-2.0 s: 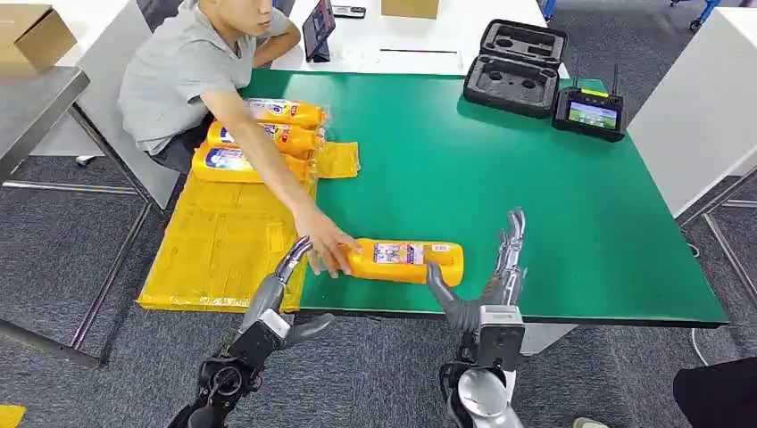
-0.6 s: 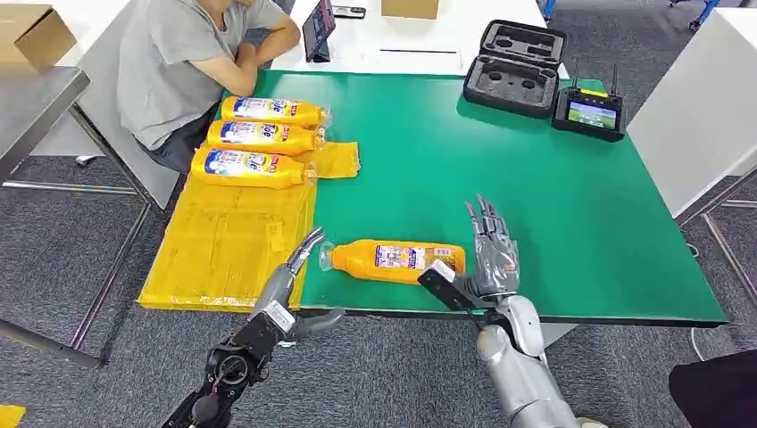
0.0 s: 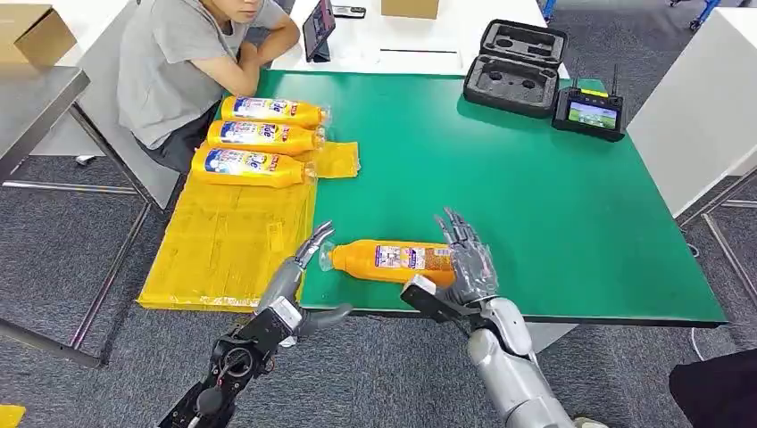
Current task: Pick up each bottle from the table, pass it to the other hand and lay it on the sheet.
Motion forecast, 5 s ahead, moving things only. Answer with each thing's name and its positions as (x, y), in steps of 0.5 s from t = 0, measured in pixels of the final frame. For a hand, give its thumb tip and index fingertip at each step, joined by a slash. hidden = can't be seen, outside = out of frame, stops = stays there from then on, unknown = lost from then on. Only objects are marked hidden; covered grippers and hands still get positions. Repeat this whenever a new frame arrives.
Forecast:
left robot hand: (351, 306)/(331, 222) (353, 304)/(334, 220) (356, 307)/(338, 223) (358, 307)/(341, 223) (361, 309)/(344, 223) (365, 311)/(349, 225) stops
right robot hand: (422, 283)/(435, 216) (417, 287)/(427, 223) (415, 287)/(426, 223) (415, 287)/(425, 229) (415, 287)/(423, 232) (416, 283)/(422, 237) (416, 281)/(422, 239) (417, 284)/(428, 234) (418, 285)/(432, 234) stops

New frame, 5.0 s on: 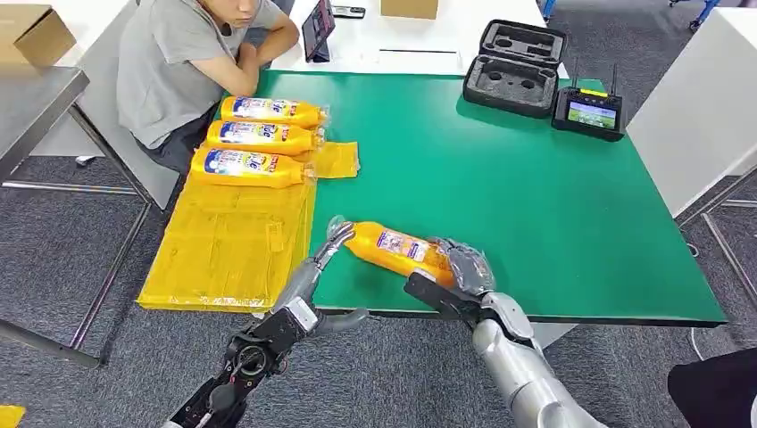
orange juice bottle: (400, 252) (423, 214) (390, 220) (357, 226) (356, 231) (354, 237) (354, 241) (359, 239) (364, 236) (344, 252) (343, 255)
left robot hand: (368, 312)/(352, 225) (357, 292)/(328, 205) (357, 293)/(331, 218) (357, 294)/(335, 231) (344, 284)/(322, 225) (331, 274)/(309, 220) (323, 268)/(302, 219) (337, 281)/(322, 229) (351, 293)/(342, 240) (358, 285)/(348, 232) (360, 286)/(357, 225)
right robot hand: (423, 281)/(431, 240) (432, 258)/(458, 218) (405, 267)/(428, 221) (377, 275)/(399, 225) (376, 281)/(398, 229) (376, 286)/(397, 233) (376, 289)/(397, 236) (381, 288)/(403, 235) (387, 286)/(408, 234) (373, 303)/(390, 248) (369, 305)/(387, 252)

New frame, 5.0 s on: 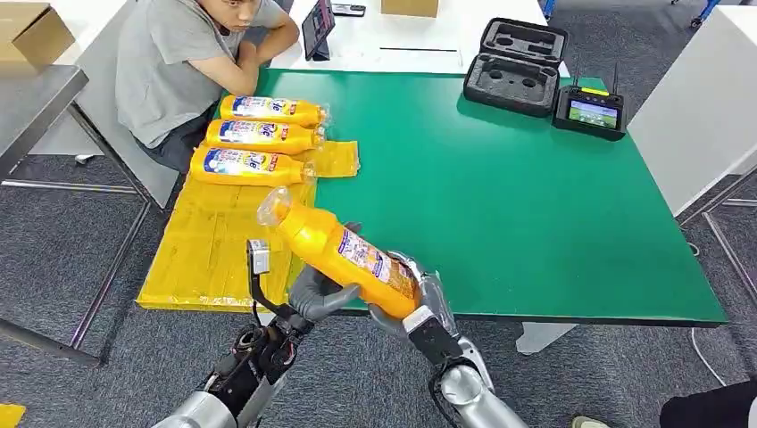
orange juice bottle: (343, 255) (339, 256) (336, 257) (335, 257) (335, 257) (331, 254) (325, 250) (323, 248) (307, 241) (299, 237) (295, 234)
left robot hand: (360, 286)/(357, 225) (357, 281)/(352, 221) (354, 279)/(348, 227) (353, 279)/(348, 229) (352, 279)/(348, 229) (350, 277)/(344, 227) (347, 273)/(337, 223) (344, 271)/(334, 220) (321, 263)/(314, 210) (302, 260)/(302, 205) (290, 259)/(296, 204)
right robot hand: (369, 305)/(387, 252) (365, 304)/(383, 251) (363, 304)/(381, 252) (363, 304)/(381, 252) (362, 306)/(388, 244) (364, 307)/(398, 236) (369, 306)/(404, 234) (370, 304)/(405, 233) (374, 306)/(410, 237) stops

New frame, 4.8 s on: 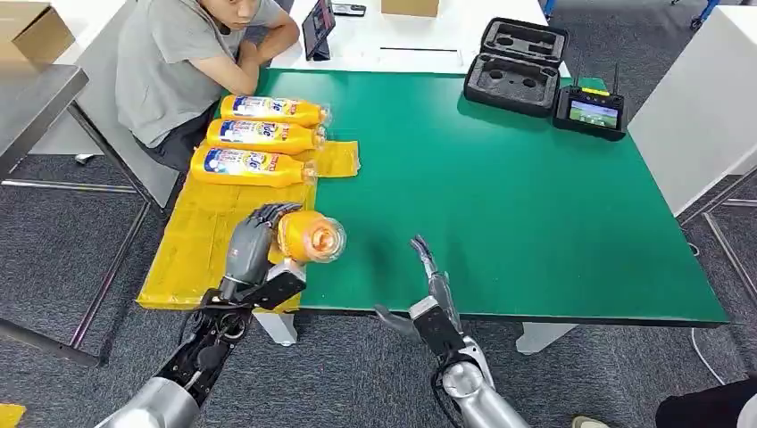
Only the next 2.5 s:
orange juice bottle: (302, 238) (286, 230) (270, 222) (260, 221) (254, 226) (251, 228)
left robot hand: (296, 262)/(302, 206) (282, 253)/(287, 201) (268, 244)/(273, 197) (261, 242)/(268, 198) (257, 244)/(269, 204) (255, 246)/(270, 207)

